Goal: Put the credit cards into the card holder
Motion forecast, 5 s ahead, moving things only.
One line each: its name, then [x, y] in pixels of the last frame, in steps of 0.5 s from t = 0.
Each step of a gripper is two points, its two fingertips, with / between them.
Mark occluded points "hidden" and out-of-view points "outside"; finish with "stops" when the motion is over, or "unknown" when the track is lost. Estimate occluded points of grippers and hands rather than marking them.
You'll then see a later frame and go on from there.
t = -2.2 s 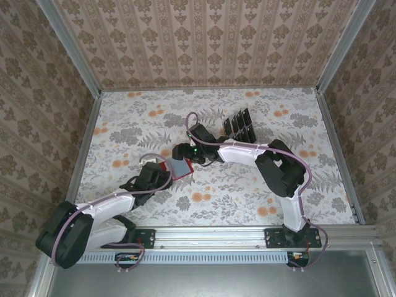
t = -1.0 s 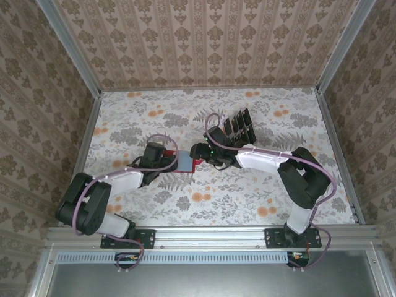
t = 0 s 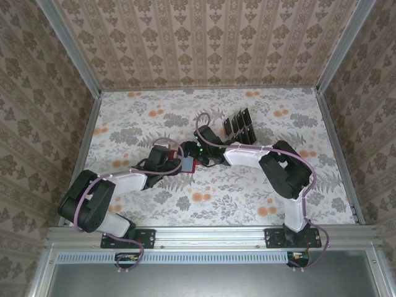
robot's left gripper: [163, 163]/[177, 163] [163, 163]/[177, 163] [163, 163]/[177, 162] [163, 163]/[177, 162] [161, 164]/[176, 163] [151, 164]/[167, 161] [146, 166]/[162, 162] [146, 167]/[162, 163] [151, 161]/[168, 158] [154, 160]/[170, 156] [154, 160]/[170, 156]
robot's right gripper: [180, 153]/[192, 158] [178, 155]/[191, 161] [176, 155]/[189, 161] [175, 154]/[187, 160] [171, 155]/[184, 160] [163, 150]/[176, 155] [155, 156]/[168, 161] [158, 154]/[171, 158] [187, 150]/[202, 151] [198, 158]/[204, 158] [201, 158]/[202, 158]

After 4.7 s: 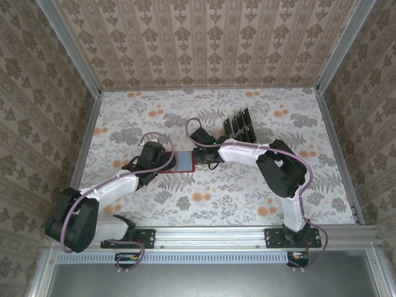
red card holder: [176, 162] [180, 163] [184, 163] [188, 163] stops
black credit card: [231, 146] [231, 146] [231, 146] [231, 146] [233, 147] [233, 147] [233, 147] [233, 147] [227, 146] [217, 143] [208, 142]
robot's right gripper: [200, 158]/[202, 158] [203, 158]/[204, 158] [210, 159]/[213, 158] [208, 142]/[220, 141] [227, 145]/[236, 142] [230, 147]/[238, 144] [231, 146]/[236, 145] [231, 145]/[234, 144] [232, 144]/[233, 144] [230, 136]/[231, 136] [201, 143]/[202, 143]

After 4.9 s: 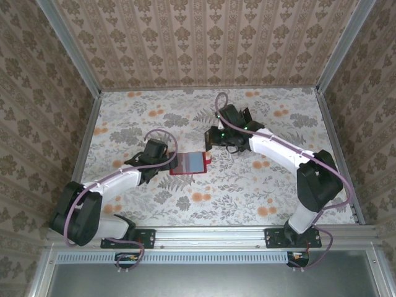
black credit card: [209, 140] [203, 146] [198, 152] [193, 158] [189, 156] [188, 159] stops
robot's right gripper: [210, 138]/[211, 139] [190, 151]/[190, 151] [197, 160]/[198, 160] [195, 157]/[195, 157] [192, 155]/[192, 155] [192, 158]/[192, 158] stops

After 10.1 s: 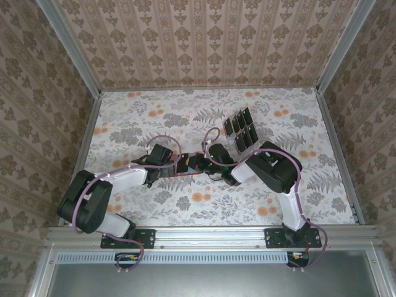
robot's right gripper: [187, 162]/[187, 162] [185, 162]/[185, 162] [189, 155]/[189, 155] [188, 158]/[188, 158] [187, 162]/[187, 162] [184, 162]/[185, 162] [188, 152]/[188, 152] [190, 158]/[191, 158] stops

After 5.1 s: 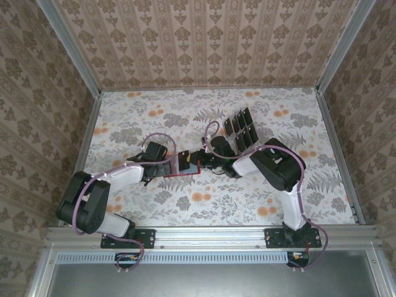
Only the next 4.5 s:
robot's left gripper: [143, 170]/[164, 167] [143, 170]/[164, 168] [143, 170]/[164, 168] [143, 170]/[164, 167] [143, 170]/[164, 167] [143, 170]/[164, 167] [142, 166]/[163, 163] [139, 164]/[160, 160] [140, 166]/[161, 162] [142, 167]/[162, 163]
robot's right gripper: [188, 159]/[188, 159] [187, 160]/[187, 160] [187, 163]/[187, 163] [185, 161]/[185, 161] [185, 162]/[185, 162] [183, 162]/[183, 163] [179, 160]/[186, 163] [187, 158]/[188, 158] [188, 162]/[188, 162] [183, 162]/[183, 162]

